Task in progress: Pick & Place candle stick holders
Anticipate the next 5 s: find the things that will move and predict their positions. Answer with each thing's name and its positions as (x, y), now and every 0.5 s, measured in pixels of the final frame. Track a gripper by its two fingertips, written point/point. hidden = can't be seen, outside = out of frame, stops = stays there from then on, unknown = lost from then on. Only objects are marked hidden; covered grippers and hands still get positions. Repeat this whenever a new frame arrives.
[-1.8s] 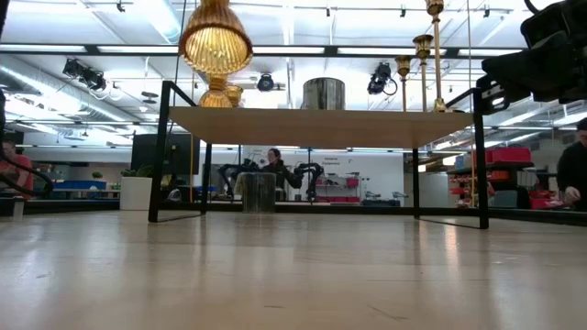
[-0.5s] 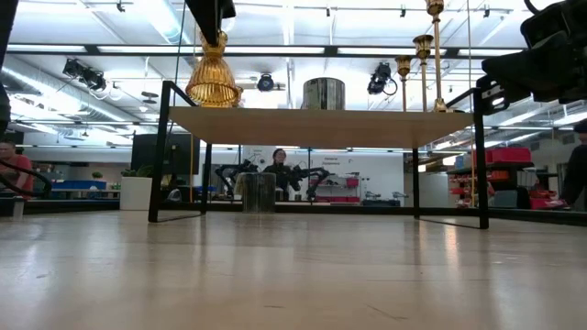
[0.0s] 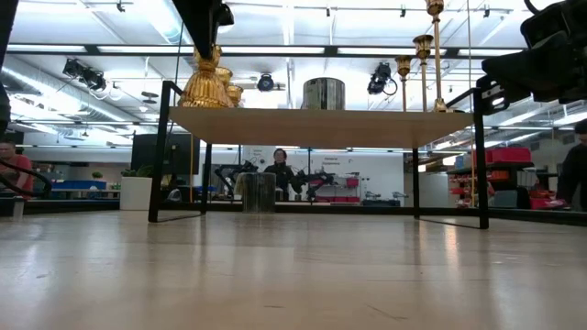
robot's left gripper: (207, 60)/(205, 58) (209, 60)/(206, 59) (209, 61)/(206, 58) (209, 61)/(205, 58) (205, 62)/(198, 56) (205, 51)/(197, 45) (211, 29)/(204, 22) (216, 23)/(213, 22) (219, 39)/(218, 40) (233, 53)/(234, 50) (222, 86)/(224, 86)

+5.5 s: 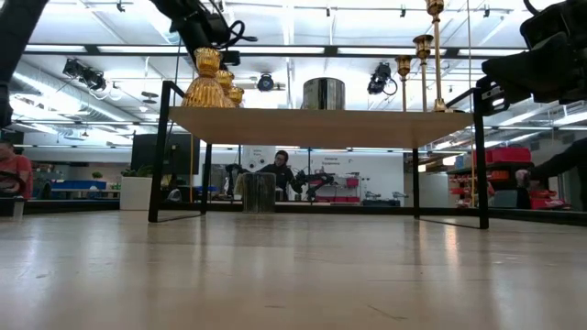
robot's left gripper: (225, 105)/(228, 105) (237, 119)/(240, 118) (245, 126)/(252, 122) (251, 136)/(264, 130) (253, 142)/(271, 136) (254, 143)/(272, 138) (254, 157)/(274, 152) (255, 161)/(274, 159) (254, 167)/(272, 167) (254, 173)/(272, 175) (259, 164)/(276, 165)

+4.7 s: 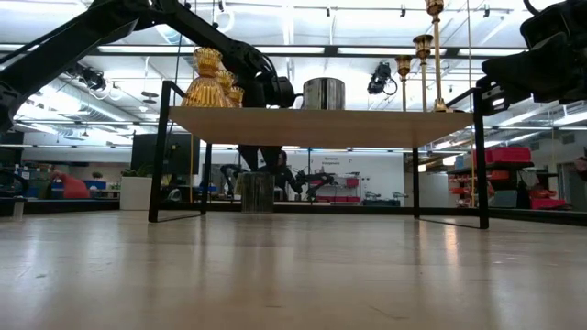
silver cylindrical candle holder with tag: (258, 192) (258, 192) (257, 192) (257, 192) (257, 192) (257, 192) (255, 186) (257, 165) (269, 138) (272, 112) (282, 91)
robot's left gripper: (256, 171)/(272, 172) (256, 168)/(273, 169) (253, 173)/(269, 175) (248, 181)/(264, 183) (248, 186)/(264, 189) (249, 185)/(263, 188) (246, 177)/(260, 181) (248, 160)/(262, 163) (260, 126)/(276, 125) (267, 105)/(283, 102) (272, 89)/(287, 85)

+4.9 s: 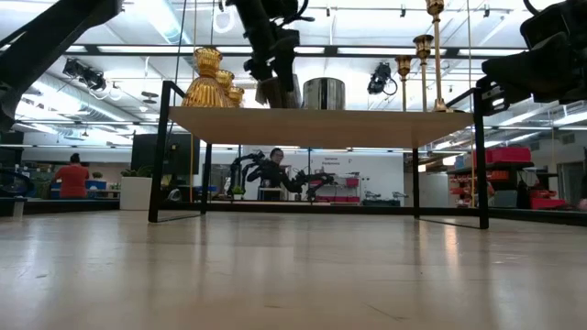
silver cylindrical candle holder with tag: (283, 95) (281, 74) (280, 70) (280, 65) (282, 62) (292, 67) (301, 72) (305, 78) (303, 85) (305, 89) (306, 89)
robot's left gripper: (274, 93)/(289, 89) (273, 72)/(284, 65) (281, 61)/(288, 54) (278, 60)/(283, 53) (276, 60)/(280, 46) (285, 62)/(288, 46) (297, 73)/(301, 57) (302, 85)/(307, 70) (297, 90)/(301, 76) (298, 94)/(303, 81) (300, 94)/(305, 81)

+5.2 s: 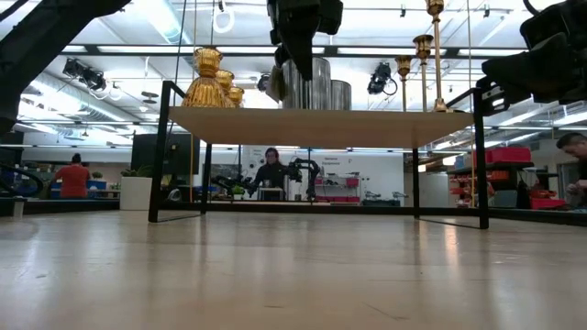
silver cylindrical candle holder with tag: (306, 89) (309, 89) (307, 89) (306, 89) (306, 90) (306, 90) (308, 90) (319, 89) (329, 89) (337, 89) (337, 89)
robot's left gripper: (301, 93)/(306, 78) (304, 93)/(310, 77) (301, 94)/(306, 79) (301, 94)/(306, 80) (296, 94)/(301, 80) (287, 84)/(290, 68) (282, 82)/(280, 74) (282, 80)/(280, 76) (295, 78)/(295, 74) (306, 73)/(306, 68) (296, 77)/(295, 65)

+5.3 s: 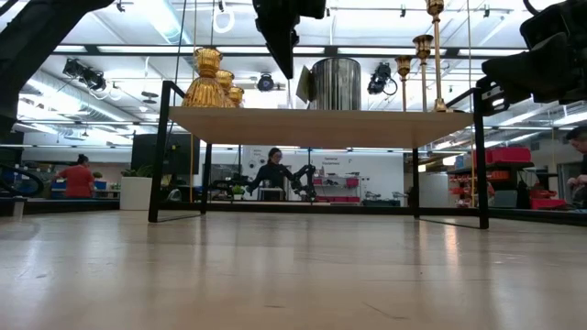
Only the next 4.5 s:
silver cylindrical candle holder with tag: (337, 89) (337, 89) (342, 89) (351, 89) stops
robot's left gripper: (288, 77)/(286, 70) (297, 79)/(297, 77) (310, 73)/(310, 73) (324, 66)/(324, 66) (325, 63)/(325, 63) (318, 67)/(318, 66) (322, 70)/(322, 70) (324, 75)/(324, 74) stops

